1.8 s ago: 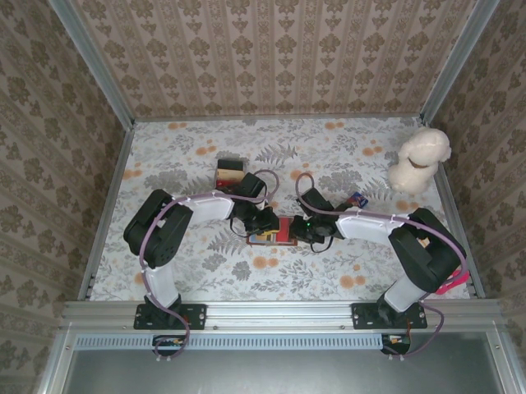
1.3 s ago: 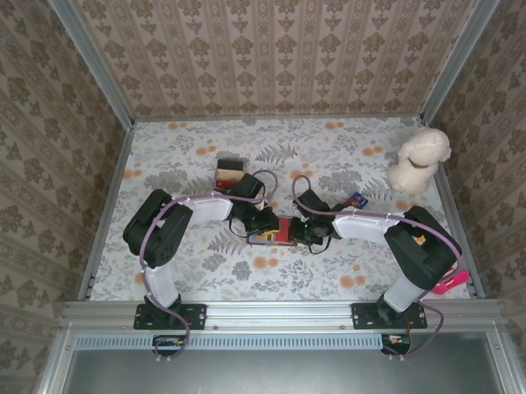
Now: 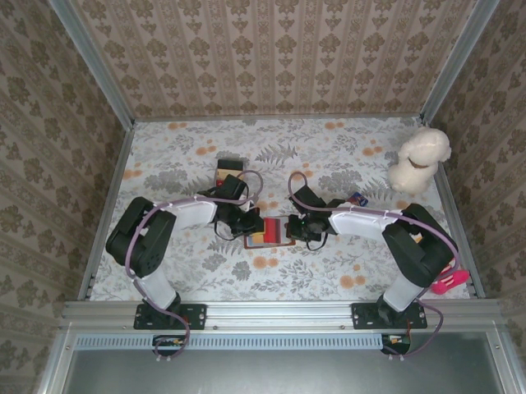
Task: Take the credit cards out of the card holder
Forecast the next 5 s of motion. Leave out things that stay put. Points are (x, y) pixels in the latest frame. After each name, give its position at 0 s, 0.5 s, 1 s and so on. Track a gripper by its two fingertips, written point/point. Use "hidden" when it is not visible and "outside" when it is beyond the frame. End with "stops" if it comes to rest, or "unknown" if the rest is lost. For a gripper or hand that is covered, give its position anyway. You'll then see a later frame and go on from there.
red credit card: (272, 230) (272, 230) (271, 231) (267, 231) (252, 225) (244, 194) (237, 173) (234, 169) (232, 170) (229, 174) (227, 179)
robot's left gripper: (263, 232)/(263, 232) (263, 232)/(263, 232) (262, 232)/(265, 231) (262, 232)/(262, 232) (248, 230)/(248, 230) (242, 198)/(242, 198) (233, 176)/(233, 176) (229, 175)/(229, 175) (204, 197)/(217, 182) (182, 212)/(204, 196) (182, 217)/(204, 201)
robot's right gripper: (290, 235)/(294, 235) (277, 229)/(280, 229) (276, 232)/(279, 233) (276, 232)/(279, 233) (276, 230)/(281, 230) (259, 197)/(272, 204) (245, 172)/(249, 180) (240, 173)/(241, 175) (239, 173)/(239, 173) (239, 177)/(239, 177) (233, 179)/(233, 179)

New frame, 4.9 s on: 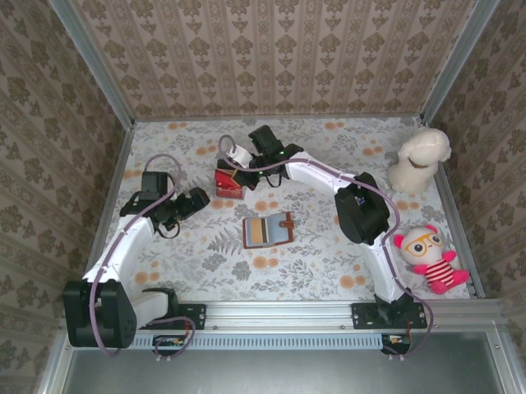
robot's left gripper: (182, 217)/(204, 201) (182, 219)/(205, 204) (183, 219)/(206, 205) (184, 220)/(207, 206) (192, 219)/(214, 206) (225, 223)/(242, 217) (243, 227)/(249, 225) (248, 228)/(249, 228) stops
robot's right gripper: (234, 179)/(234, 179) (234, 180)/(234, 180) (235, 182)/(235, 181) (232, 185)/(233, 181) (250, 167)/(258, 163) (275, 215)/(283, 215) (266, 221)/(272, 221) (267, 227)/(270, 228) (268, 229)/(272, 230) (267, 230)/(269, 230) (271, 228)/(271, 228)

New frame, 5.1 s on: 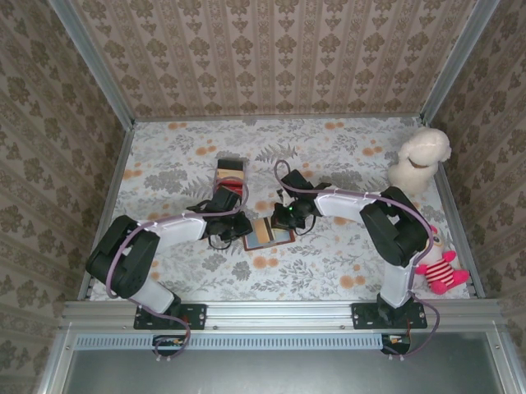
orange credit card with black stripe: (264, 230) (265, 231) (267, 231) (267, 231) (265, 230) (277, 222) (265, 199) (260, 185) (260, 181) (238, 176) (234, 170)
robot's left gripper: (246, 232)/(249, 230) (245, 230)/(247, 229) (256, 228)/(257, 228) (257, 230)/(257, 230) (255, 230)/(261, 228) (250, 224)/(262, 219) (249, 206)/(264, 196) (254, 188)/(259, 182) (252, 181)/(253, 181) (234, 175)/(234, 175) (211, 159)/(211, 159)
robot's right gripper: (273, 227)/(273, 227) (272, 227)/(276, 228) (271, 230)/(276, 231) (271, 230)/(276, 231) (273, 228)/(273, 228) (283, 220)/(283, 220) (273, 198)/(273, 198) (268, 184)/(268, 184) (267, 181)/(268, 183) (282, 185)/(298, 191) (286, 195)/(308, 199)

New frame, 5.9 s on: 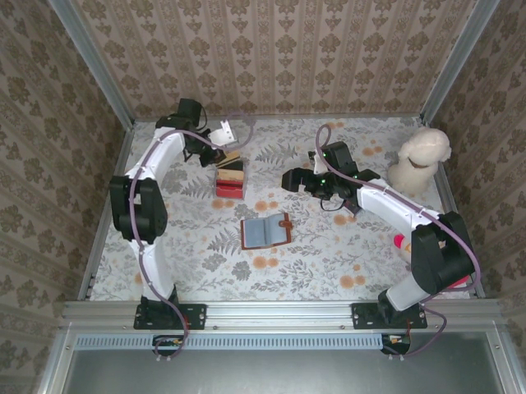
orange credit card with black stripe: (228, 160) (230, 167) (231, 171) stops
robot's left gripper: (225, 157)/(225, 157) (228, 166)/(228, 166) (226, 172)/(226, 172) (228, 170)/(227, 175) (229, 149)/(231, 160) (217, 159)/(233, 183) (189, 180)/(217, 190) (166, 188)/(196, 184) (165, 196)/(192, 185) (195, 205)/(214, 198) (232, 223)/(240, 220)
robot's right gripper: (283, 184)/(305, 190) (282, 183)/(303, 190) (281, 181)/(302, 189) (280, 179)/(300, 187) (275, 191)/(297, 195) (254, 230)/(278, 224) (247, 241)/(270, 234) (251, 240)/(272, 233) (256, 237)/(271, 234) (260, 233)/(267, 233) (262, 233)/(267, 233)

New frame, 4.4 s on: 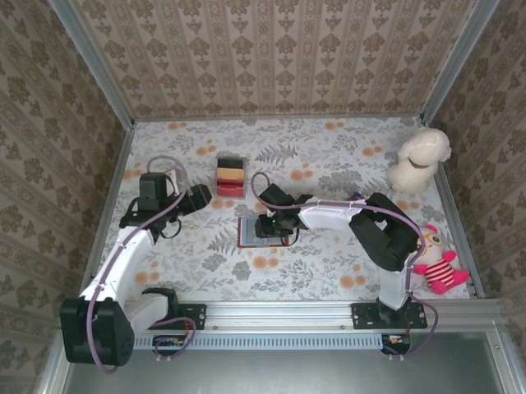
brown card holder: (264, 231) (264, 231) (264, 231) (264, 231) (264, 231) (264, 232) (265, 232) (266, 232) (268, 232) (272, 232) (275, 231)
robot's left gripper: (186, 202)/(207, 193) (226, 220)/(235, 216) (243, 231)/(249, 228) (246, 230)/(252, 228) (246, 231)/(251, 229) (243, 232)/(249, 231) (245, 233)/(252, 231) (251, 231)/(256, 229) (257, 227)/(261, 225) (271, 226)/(280, 223) (280, 227)/(291, 224)
robot's right gripper: (260, 233)/(267, 233) (262, 233)/(267, 233) (262, 233)/(267, 232) (263, 233)/(267, 233) (262, 233)/(267, 233) (262, 233)/(267, 232) (262, 233)/(267, 232) (263, 232)/(270, 231) (266, 224)/(274, 225) (287, 211)/(296, 213) (290, 211)/(301, 214)

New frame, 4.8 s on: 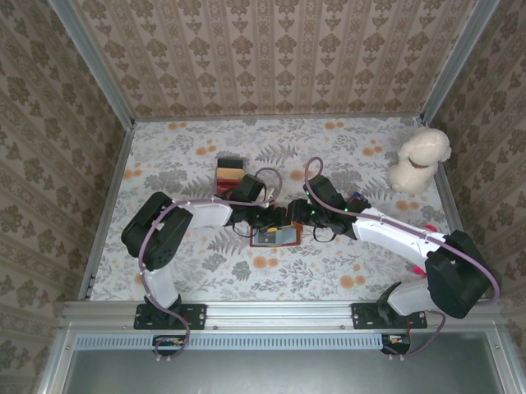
robot's left gripper: (281, 227)/(291, 224) (275, 224)/(288, 220) (272, 221)/(278, 219) (282, 228)/(283, 228) (285, 231)/(291, 229) (284, 230)/(289, 229) (269, 229)/(276, 227) (251, 229)/(260, 226) stops
robot's right gripper: (291, 211)/(301, 213) (288, 209)/(299, 212) (284, 215)/(291, 216) (292, 215)/(297, 216) (293, 216)/(297, 218) (292, 216)/(295, 216) (282, 220)/(284, 221) (277, 227)/(281, 227) stops

